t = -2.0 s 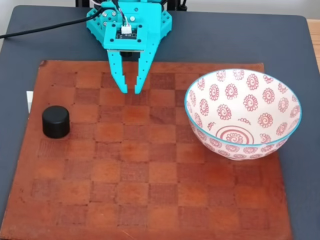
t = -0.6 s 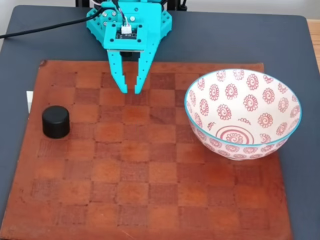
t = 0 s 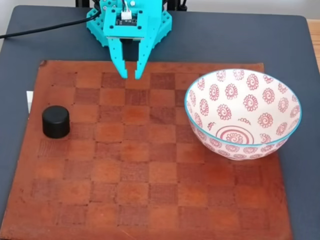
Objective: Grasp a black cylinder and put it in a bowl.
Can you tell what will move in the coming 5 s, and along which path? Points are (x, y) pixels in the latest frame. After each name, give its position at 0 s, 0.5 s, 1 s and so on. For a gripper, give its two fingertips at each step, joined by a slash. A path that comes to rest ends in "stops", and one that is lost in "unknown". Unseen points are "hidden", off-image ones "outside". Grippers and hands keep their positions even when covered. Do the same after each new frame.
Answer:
black cylinder: (55, 122) (55, 122) (55, 122) (55, 122) (55, 122) (55, 122) (55, 122) (57, 122) hidden (71, 109) (108, 76)
turquoise gripper: (125, 77)/(138, 79) (122, 71)/(138, 72) (74, 101)/(122, 98) (39, 104)/(95, 104) (27, 108)/(83, 111) (24, 114)/(79, 117) (26, 119)/(80, 123) (38, 126)/(78, 125) (53, 127)/(81, 127) (55, 113)/(84, 111) (92, 82)/(123, 78)

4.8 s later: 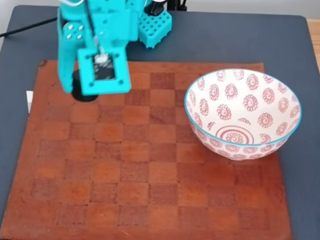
black cylinder: (85, 86) (144, 60) (198, 55) (239, 80) (242, 113) (231, 131) stops
turquoise gripper: (68, 92)/(98, 89) (127, 68)/(159, 62) (182, 65)/(214, 57) (225, 90)/(254, 80) (230, 112)/(263, 99) (218, 109)/(255, 97) (202, 68)/(217, 65) (162, 49)/(170, 50) (145, 62)/(153, 63) (136, 81)/(143, 83) (137, 87)/(145, 89)

